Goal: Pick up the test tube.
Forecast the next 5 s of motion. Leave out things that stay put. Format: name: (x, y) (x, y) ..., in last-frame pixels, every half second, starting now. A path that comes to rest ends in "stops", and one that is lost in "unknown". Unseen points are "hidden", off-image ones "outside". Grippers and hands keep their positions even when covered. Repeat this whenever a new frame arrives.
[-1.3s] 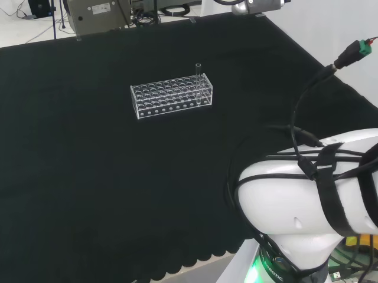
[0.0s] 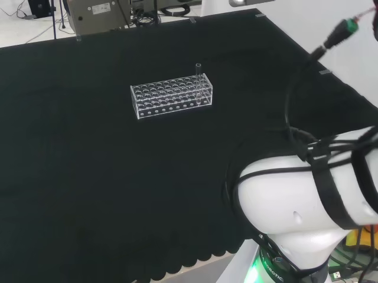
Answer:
robot's hand: outside outside (160, 5) (165, 21) (179, 39) (191, 51) (199, 60) (194, 66) (186, 70) (189, 72) (198, 70)

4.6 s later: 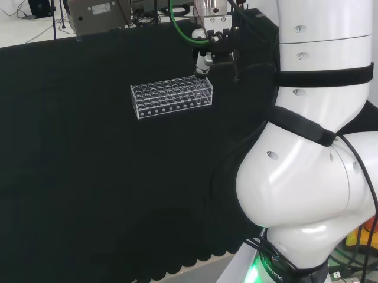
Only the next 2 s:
robot's hand: (190, 72) (197, 69) (186, 71) (193, 68) (194, 65)

